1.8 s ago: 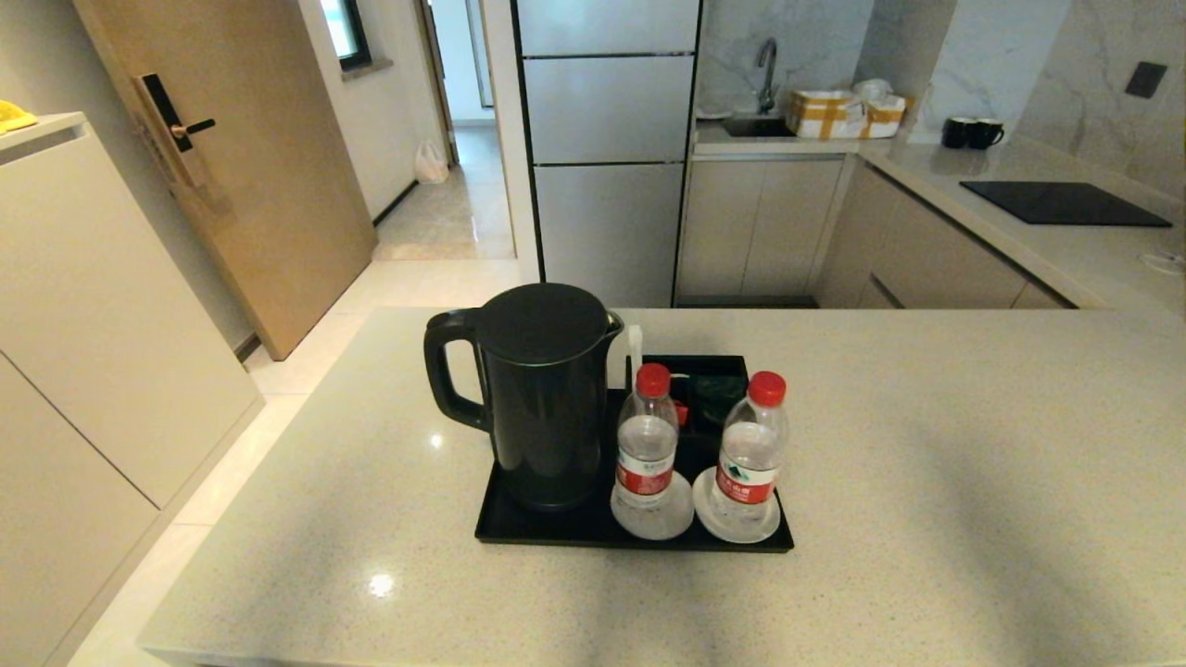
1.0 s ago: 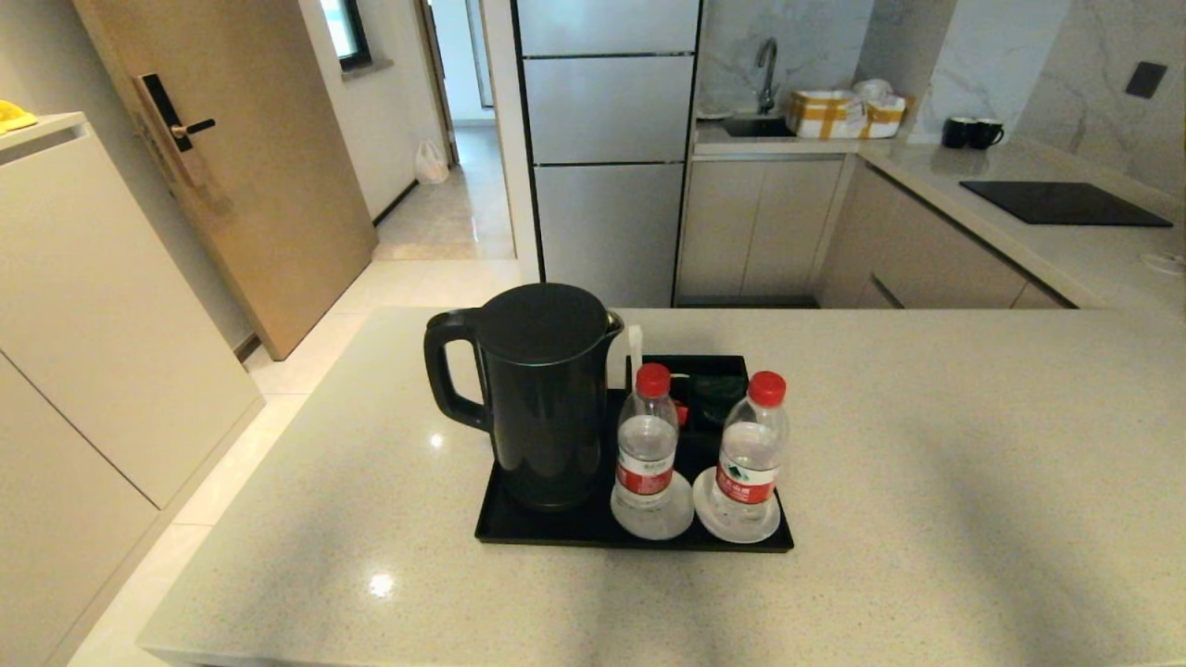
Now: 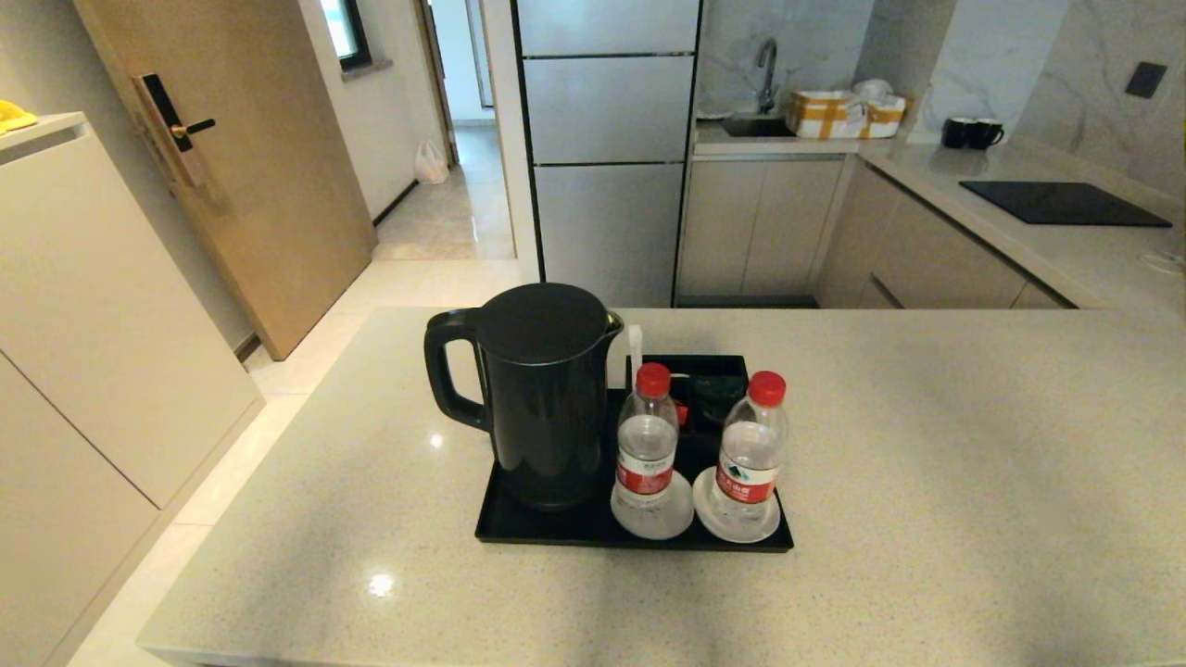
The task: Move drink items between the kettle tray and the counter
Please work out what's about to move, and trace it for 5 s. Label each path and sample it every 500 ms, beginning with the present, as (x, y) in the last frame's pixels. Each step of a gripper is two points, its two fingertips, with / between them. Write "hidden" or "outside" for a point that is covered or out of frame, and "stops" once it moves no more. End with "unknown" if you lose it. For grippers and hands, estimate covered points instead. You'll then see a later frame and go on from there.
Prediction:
clear water bottle with red cap: (751, 452) (751, 452) (751, 452) (751, 452) (751, 452) (751, 452) (751, 452) (751, 452) (751, 452) (752, 448) (826, 422)
robot's right gripper: outside outside (961, 532)/(963, 531) (838, 450)/(840, 449) (809, 466)/(811, 466) (808, 479)/(810, 478) (787, 487)/(827, 475) (751, 484)/(808, 462) (723, 474)/(787, 449) (704, 458)/(768, 433) (721, 452)/(755, 440)

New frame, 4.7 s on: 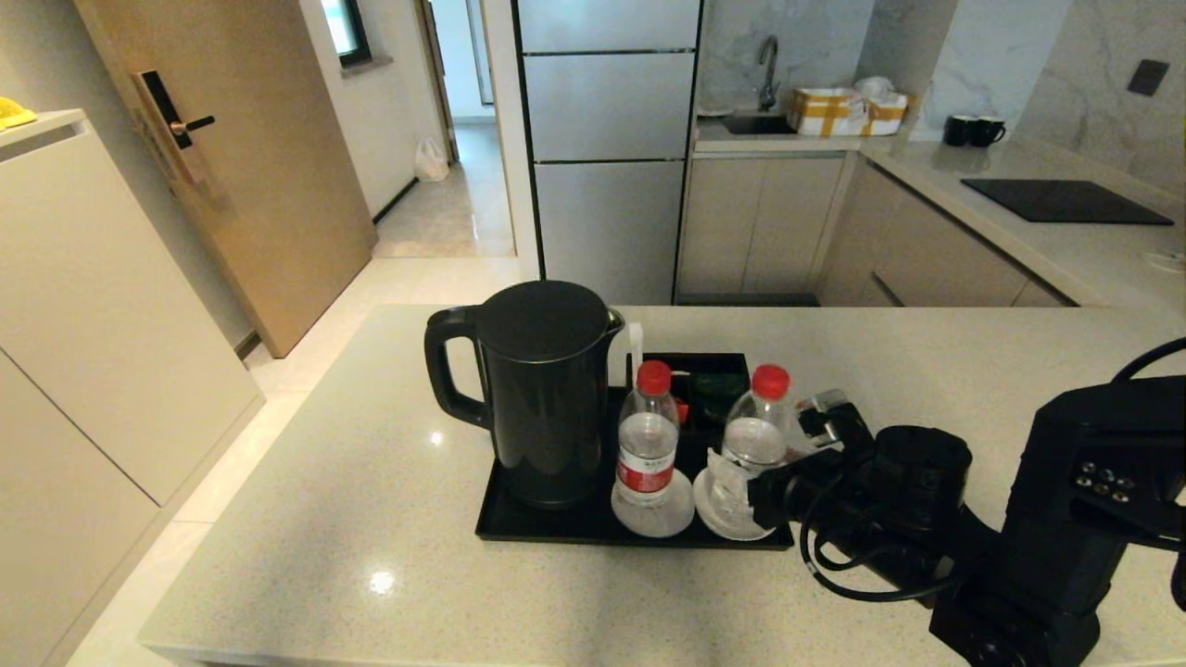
clear water bottle with red cap: (752, 446) (862, 410) (972, 373) (1072, 354) (1119, 385) (1121, 426) (1127, 434) stops
robot's right gripper: (710, 455)/(763, 436) (724, 452)/(757, 441) (811, 371)/(849, 366) (1040, 352)/(1094, 358) (1070, 376)/(1122, 387) (1073, 428)/(1121, 444) (1071, 448)/(1117, 464) (1062, 453)/(1128, 475) (1059, 447)/(1149, 474) (1071, 436)/(1179, 462) (1128, 397)/outside

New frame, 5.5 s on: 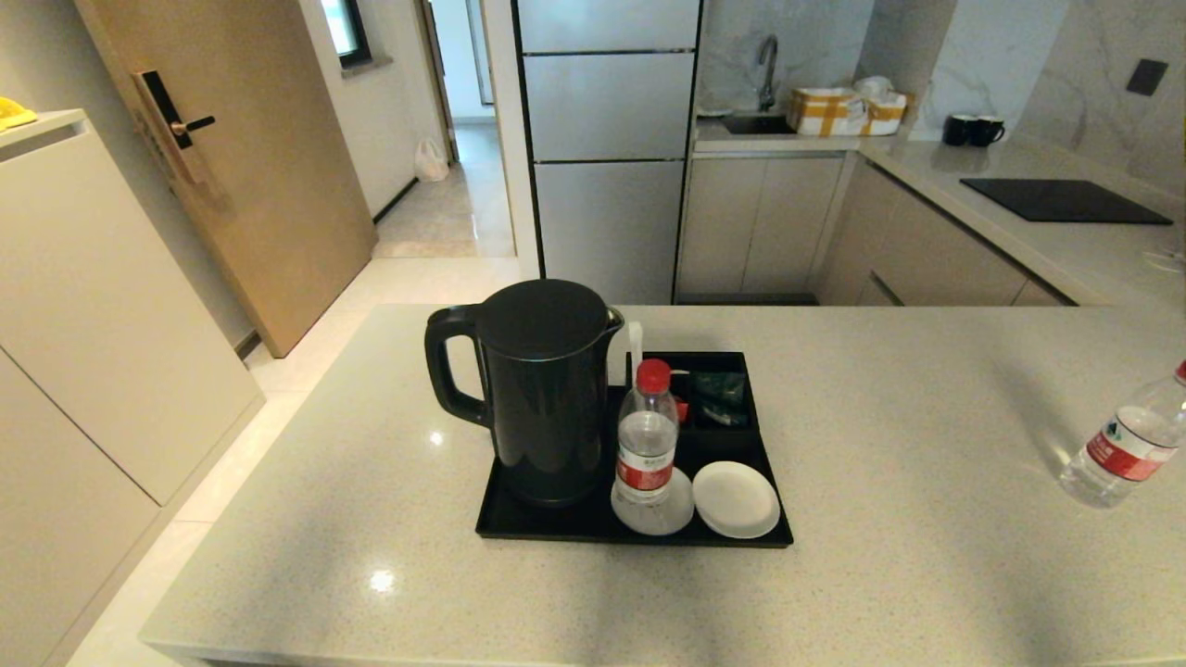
robot's right gripper: outside outside outside outside outside (1022, 442)/(1024, 441) (814, 380)/(847, 386) (754, 369)/(809, 381) (733, 367)/(794, 363) (737, 405)/(797, 375) (732, 406)/(786, 360)

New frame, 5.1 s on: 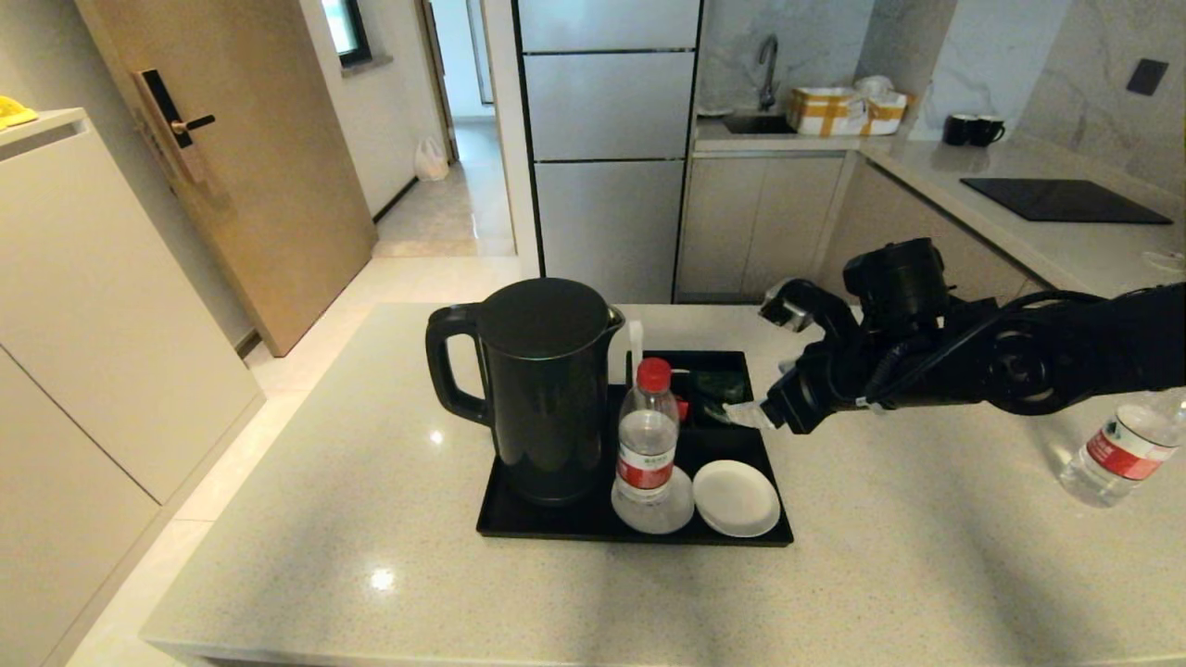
dark green tea packet: (719, 398) (719, 398) (718, 398) (716, 397) (715, 396) (723, 385) (779, 343) (954, 339) (1085, 421) (1088, 447) (1080, 457)
robot's right gripper: (729, 409)/(782, 362) (706, 430)/(757, 381) (698, 434)/(748, 386) (705, 419)/(747, 382) (726, 402)/(727, 401) (728, 390)/(730, 388) (776, 325)/(778, 324) (967, 328)/(970, 328) (1106, 412)/(1109, 412) (1100, 440)/(1103, 441) (1085, 457)/(1088, 457)

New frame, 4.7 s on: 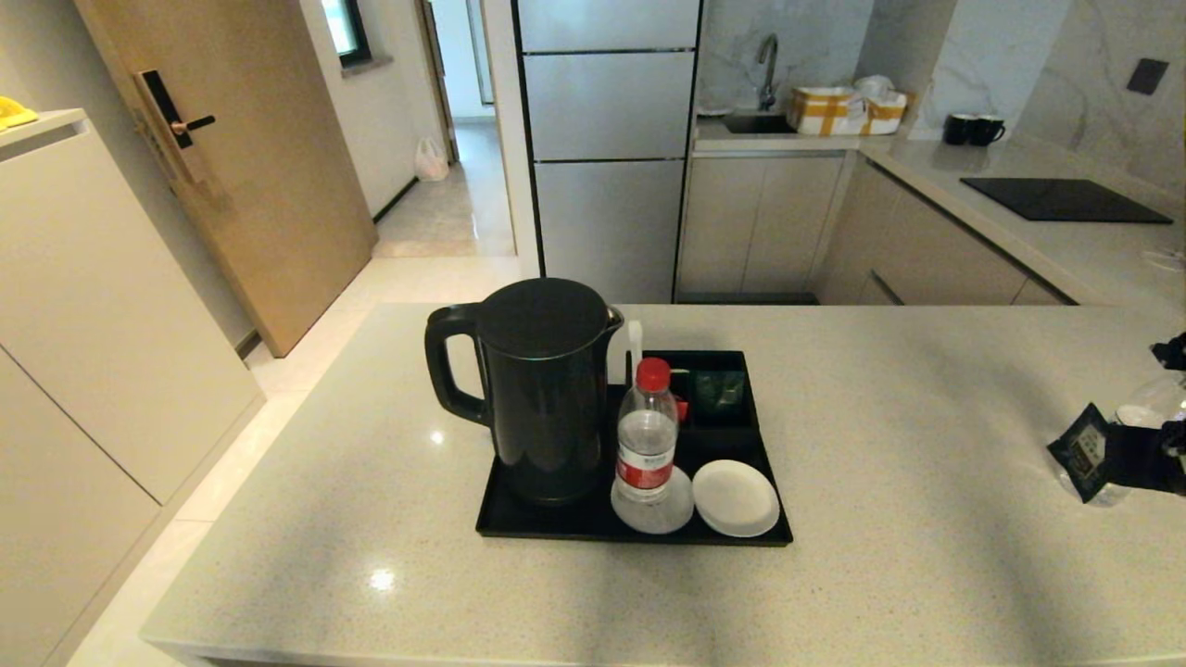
dark green tea packet: (1088, 452) (1076, 459) (1065, 465) (1064, 463) (1065, 455) (1062, 456) (1057, 463) (1031, 479) stops
robot's right gripper: (1094, 444)/(1097, 444) (1077, 457)/(1080, 458) (1059, 458)/(1062, 459) (1059, 458)/(1062, 459) (1067, 444)/(1070, 445) (1069, 445)/(1072, 445) (1060, 447)/(1085, 453) (1040, 441)/(1109, 459) (1030, 444)/(1115, 465) (1002, 423)/(1096, 437) (1031, 425)/(1068, 424)

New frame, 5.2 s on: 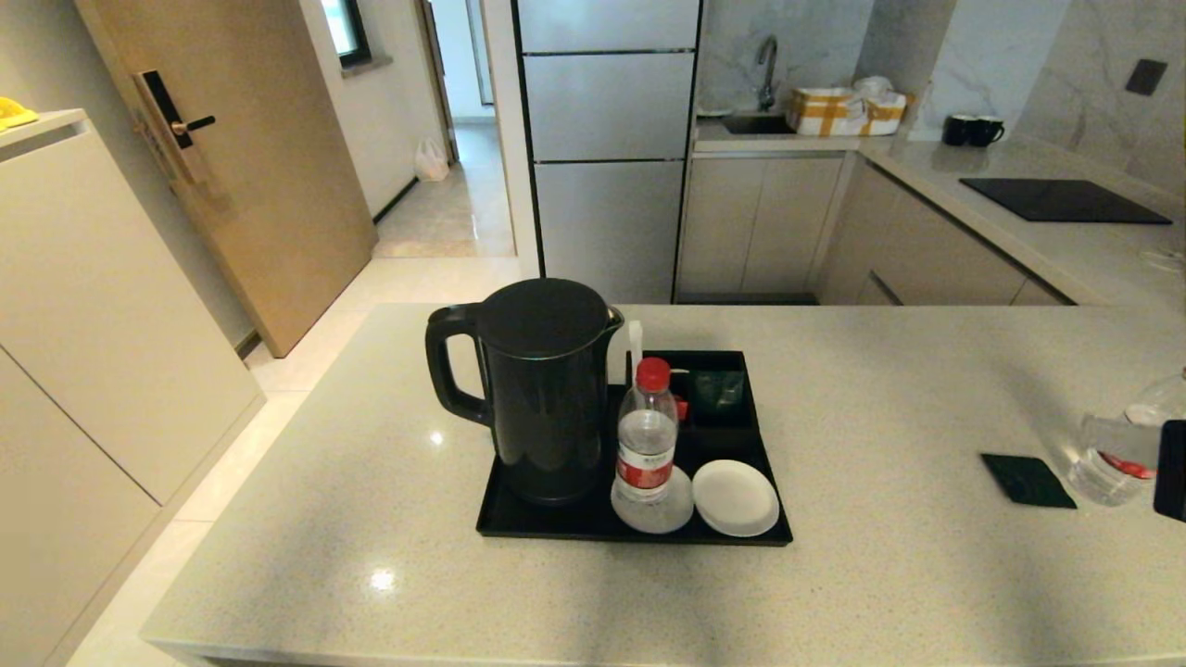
robot's right gripper: (1074, 424)/(1078, 424) outside outside outside outside outside outside outside outside outside outside

